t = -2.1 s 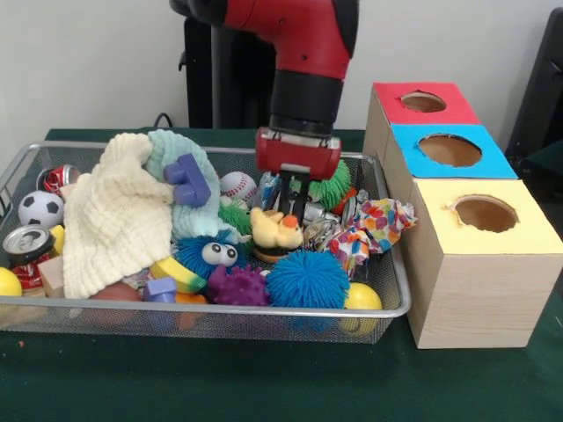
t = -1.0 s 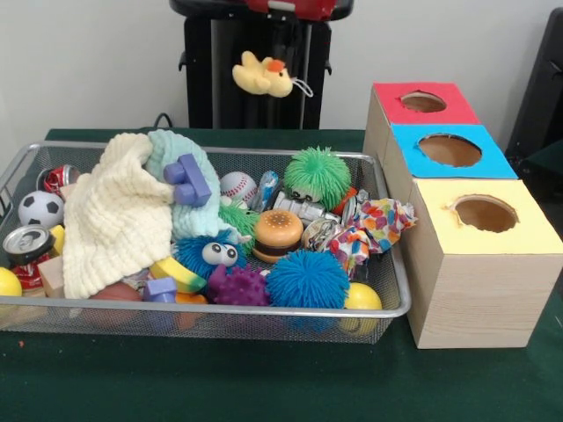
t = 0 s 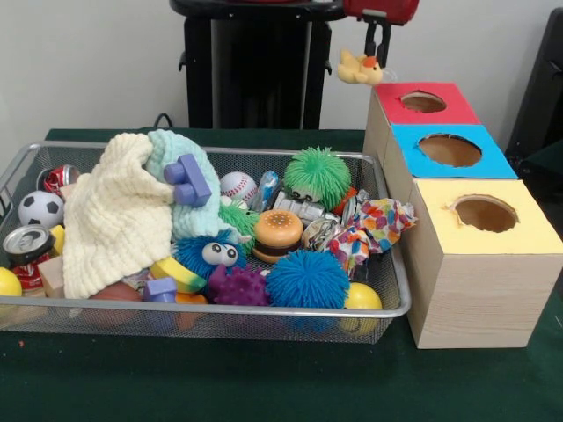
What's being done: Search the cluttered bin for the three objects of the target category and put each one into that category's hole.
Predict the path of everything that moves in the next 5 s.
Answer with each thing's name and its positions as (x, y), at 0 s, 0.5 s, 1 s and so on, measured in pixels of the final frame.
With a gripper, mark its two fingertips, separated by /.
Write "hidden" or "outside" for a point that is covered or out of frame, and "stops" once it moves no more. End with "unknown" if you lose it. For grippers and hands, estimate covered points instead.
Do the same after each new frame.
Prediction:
yellow plush duck: (360, 69) (382, 66) (392, 62) (393, 55) (390, 61) (392, 77) (412, 85) (427, 92) (425, 97) stops
gripper: (372, 66)/(372, 66) (400, 64)/(400, 64) (408, 63)/(408, 63) (405, 50)/(405, 50) (402, 63)/(402, 63) (399, 77)/(399, 77) (425, 83)/(425, 83) (444, 90)/(435, 89) (455, 91)/(428, 85) (455, 88)/(427, 82) (454, 68)/(441, 65)

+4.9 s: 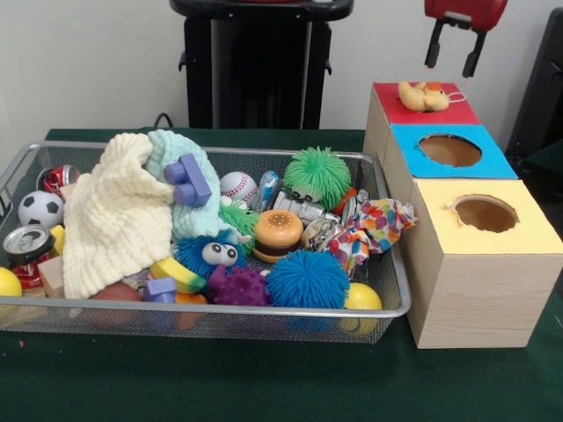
gripper: (459, 72)/(434, 65) (450, 64)/(450, 64) (428, 64)/(428, 64) (412, 80)/(412, 80) (425, 100)/(425, 100) (418, 120)/(418, 120) (414, 124)/(414, 124) (420, 117)/(420, 117) (437, 93)/(437, 93) (419, 102)/(419, 102) (423, 111)/(423, 111)

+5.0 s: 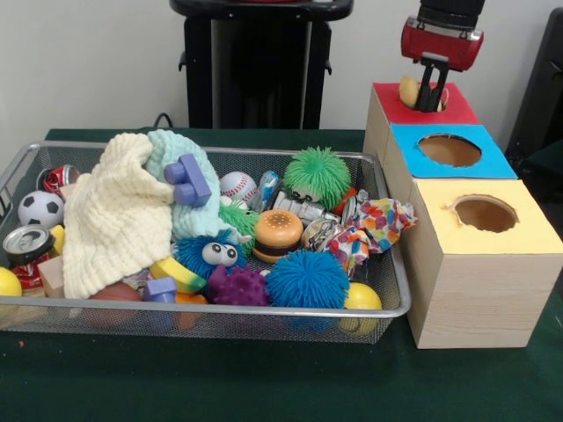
gripper: (423, 111)/(423, 111) (424, 107)/(424, 107) (421, 101)/(421, 101) (403, 92)/(403, 92) (394, 76)/(394, 76) (346, 81)/(346, 81) (298, 101)/(298, 101) (306, 121)/(276, 112) (327, 147)/(296, 142) (383, 172)/(353, 170) (353, 183)/(324, 179)

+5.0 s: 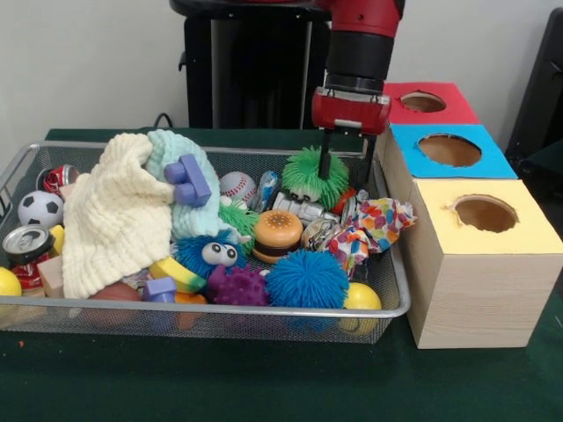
green spiky ball with eyes: (315, 178) (308, 180) (304, 182) (293, 183) (270, 184) (265, 183) (263, 180) stops
toy hamburger: (278, 235) (277, 237) (276, 239) (273, 241) (267, 245) stops
gripper: (353, 183)/(324, 179) (337, 193)/(309, 189) (336, 203)/(309, 200) (317, 206)/(290, 200) (279, 208)/(253, 200) (278, 207)/(252, 199) (273, 203)/(246, 198) (279, 177)/(247, 172) (304, 139)/(267, 136) (333, 148)/(295, 148) (357, 191)/(321, 192)

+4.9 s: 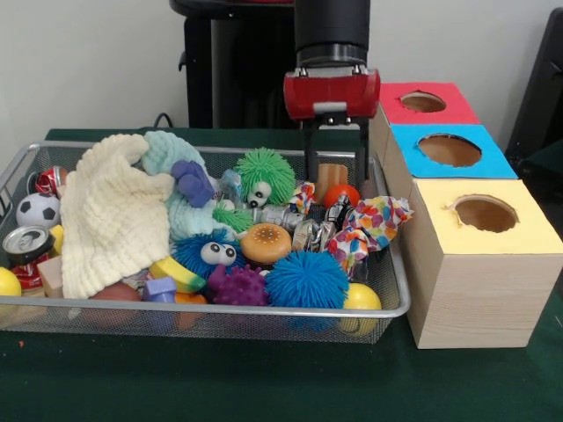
crumpled polka-dot paper: (368, 231) (368, 231) (368, 231) (366, 227) (366, 226) (368, 215) (373, 204) (375, 202) (378, 202) (376, 203) (347, 224)
crushed metal can: (313, 237) (313, 237) (313, 237) hidden hidden hidden (300, 175) (299, 171) (302, 177) (305, 186) (306, 186)
gripper: (353, 184)/(317, 184) (364, 220)/(327, 221) (331, 246)/(295, 246) (307, 280)/(277, 279) (314, 284)/(286, 282) (315, 251)/(290, 244) (328, 207)/(302, 199) (333, 193)/(306, 186) (336, 203)/(307, 198) (348, 175)/(318, 168) (248, 157)/(220, 142)

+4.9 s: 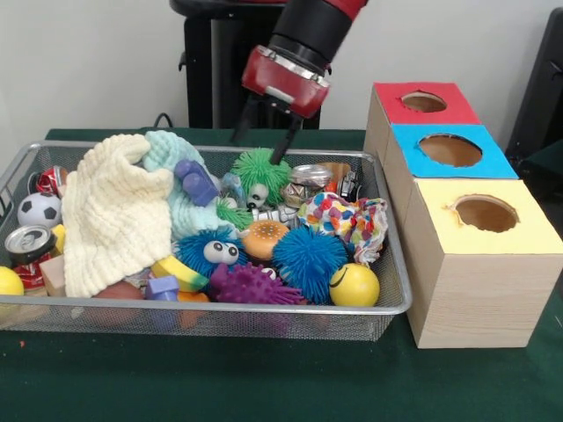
green spiky ball with eyes: (261, 177) (261, 177) (261, 177) (262, 177) (270, 177) (285, 179) stops
light blue cloth: (180, 186) (180, 186) (180, 192) (181, 197) (193, 201) (221, 206) (266, 212) (344, 235) (369, 237) (359, 217) (344, 198)
cream cloth: (116, 215) (116, 215) (114, 218) (112, 221) (118, 224) (137, 225) (171, 222) (248, 230) (273, 231) (264, 228) (250, 229)
purple building block: (196, 183) (196, 183) (190, 183) (186, 184) (194, 187) (223, 189) (284, 242) (311, 286) (317, 298) (316, 301) (316, 304)
crushed metal can: (306, 186) (306, 186) (306, 186) (306, 186) (317, 186) (333, 188) (338, 187) (334, 188) (329, 189) (325, 189) hidden
gripper: (271, 161)/(242, 147) (196, 149)/(170, 131) (156, 173)/(131, 158) (153, 199)/(128, 189) (168, 200)/(167, 200) (226, 199)/(224, 199) (281, 192)/(279, 192) (381, 193)/(380, 193) (404, 185)/(402, 185) (355, 173)/(354, 173) (320, 158)/(291, 153)

